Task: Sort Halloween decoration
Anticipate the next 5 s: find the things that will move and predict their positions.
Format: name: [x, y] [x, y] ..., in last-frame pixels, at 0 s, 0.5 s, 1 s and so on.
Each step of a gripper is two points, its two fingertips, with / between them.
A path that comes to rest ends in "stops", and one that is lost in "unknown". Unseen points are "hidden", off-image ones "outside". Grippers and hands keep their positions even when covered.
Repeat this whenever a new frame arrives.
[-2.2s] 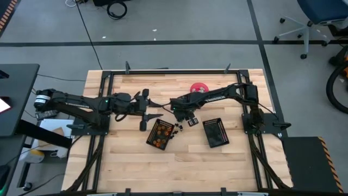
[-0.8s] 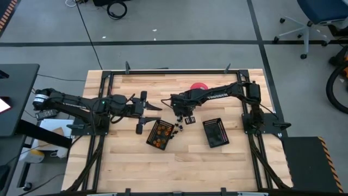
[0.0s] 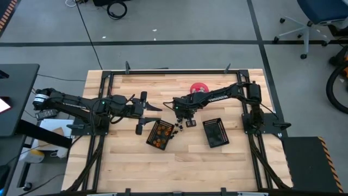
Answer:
small black toy spider: [180, 120] [180, 120] hidden hidden hidden [216, 129] stops
robot's right gripper: [185, 115]/[185, 114] [187, 116]/[187, 115] [209, 121]/[209, 120] [216, 130]/[216, 126] [197, 123]/[197, 118] [181, 122]/[180, 114] [182, 121]/[181, 114] [183, 121]/[182, 118] [187, 118]/[187, 117] [189, 115]/[189, 113] [190, 120]/[193, 114]

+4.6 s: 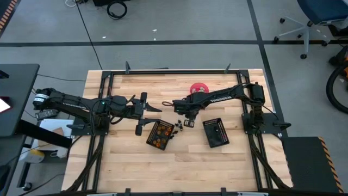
robot's right gripper: [190, 115]/[190, 113] [191, 120]/[194, 115] [192, 121]/[193, 118] [194, 120]/[194, 119] [198, 120]/[199, 119] [215, 129]/[217, 124] [195, 120]/[197, 114] [179, 125]/[181, 118] [178, 127]/[180, 118] [179, 126]/[180, 121] [182, 125]/[182, 122]

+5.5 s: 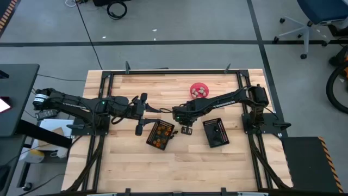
robot's right gripper: [185, 122]/[186, 120] [185, 125]/[186, 121] [185, 124]/[185, 123] [187, 121]/[188, 120] [210, 127]/[210, 126] [218, 131]/[219, 128] [199, 125]/[200, 121] [185, 128]/[186, 122] [180, 126]/[181, 120] [181, 128]/[183, 122] [180, 128]/[180, 123]

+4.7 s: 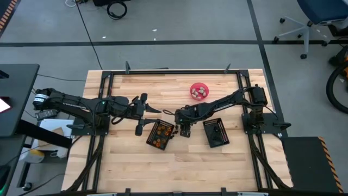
robot's right gripper: [181, 127]/[182, 122] [180, 128]/[180, 122] [181, 132]/[182, 125] [180, 132]/[182, 126] [181, 135]/[183, 129] [182, 133]/[182, 132] [182, 132]/[183, 131] [188, 129]/[188, 128] [206, 127]/[206, 126] [218, 129]/[219, 126] [217, 128]/[220, 124]

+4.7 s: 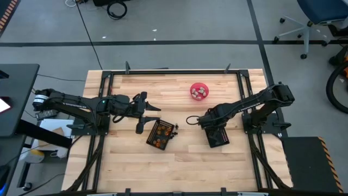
robot's right gripper: [218, 128]/[220, 125] [217, 129]/[220, 124] [203, 127]/[205, 121] [185, 124]/[186, 118] [181, 124]/[182, 118] [179, 129]/[181, 120] [175, 130]/[177, 121] [176, 130]/[177, 123] [178, 128]/[178, 125] [180, 128]/[180, 124] [189, 125]/[190, 121]

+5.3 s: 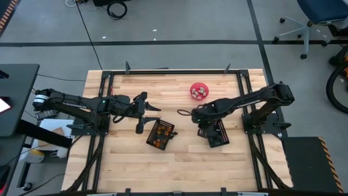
robot's right gripper: [199, 127]/[200, 123] [206, 128]/[207, 123] [207, 128]/[208, 122] [206, 129]/[209, 121] [188, 126]/[190, 119] [178, 135]/[178, 128] [174, 137]/[175, 131] [176, 135]/[176, 134] [188, 130]/[188, 128] [210, 131]/[210, 129] [208, 131]/[209, 125]

